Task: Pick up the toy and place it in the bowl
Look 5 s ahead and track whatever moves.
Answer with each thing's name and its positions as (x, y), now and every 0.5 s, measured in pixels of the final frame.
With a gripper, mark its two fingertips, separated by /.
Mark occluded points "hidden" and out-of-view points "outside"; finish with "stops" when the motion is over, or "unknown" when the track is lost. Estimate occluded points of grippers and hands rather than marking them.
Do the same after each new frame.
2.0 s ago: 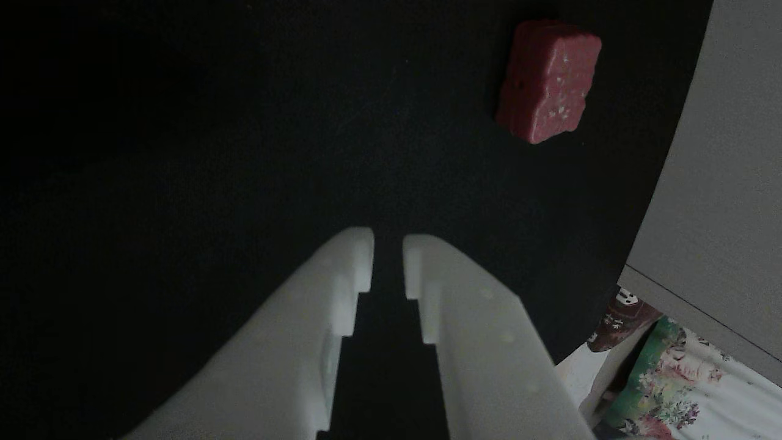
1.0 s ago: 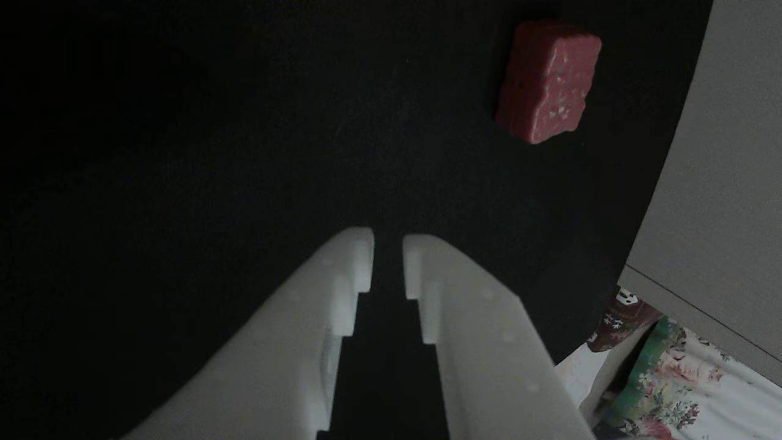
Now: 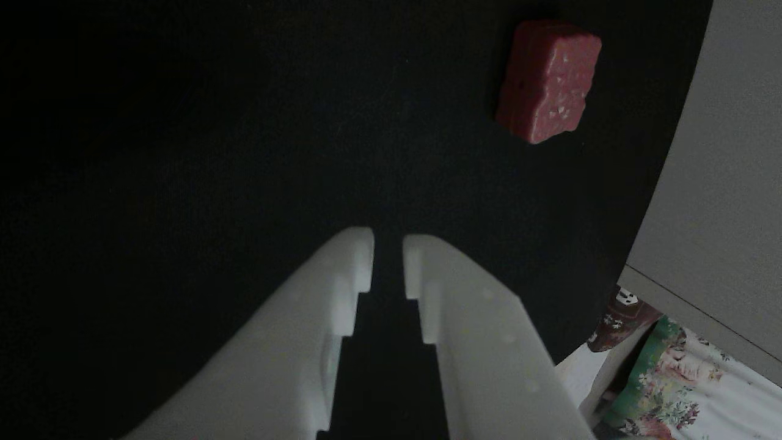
red toy meat cube: (549, 81) (549, 81) (538, 77) (527, 74) (505, 73) (436, 103) (377, 145) (382, 153) (453, 148) (527, 169) (543, 224)
white robot gripper: (365, 231)/(412, 238) (365, 231)/(412, 238) (365, 231)/(412, 238) (365, 231)/(412, 238) (365, 231)/(412, 238) (365, 231)/(412, 238) (365, 231)/(413, 237) (366, 231)/(543, 249) (367, 231)/(743, 270) (367, 231)/(753, 273) (367, 231)/(753, 273)

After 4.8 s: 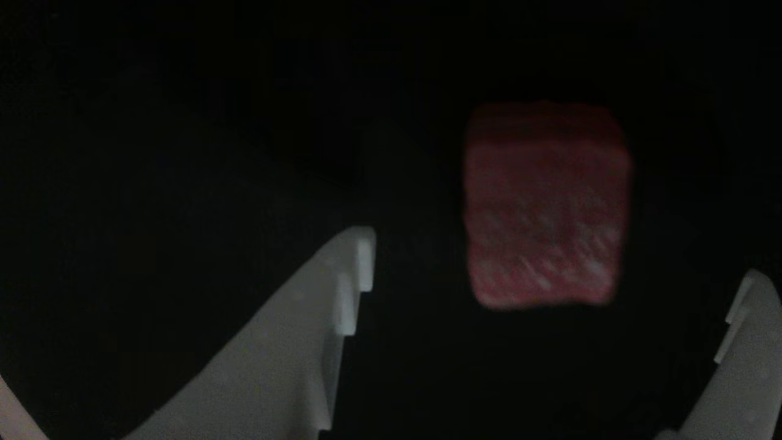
red toy meat cube: (546, 205) (538, 252) (476, 241) (451, 237) (451, 237) (449, 237) hidden hidden hidden hidden hidden
white robot gripper: (367, 231)/(753, 273) (367, 231)/(753, 273) (363, 230)/(603, 246) (362, 230)/(544, 236) (362, 230)/(544, 236) (362, 230)/(542, 236) (363, 230)/(510, 236) (364, 230)/(457, 236) (365, 230)/(421, 237) (365, 231)/(413, 238) (365, 231)/(413, 238)

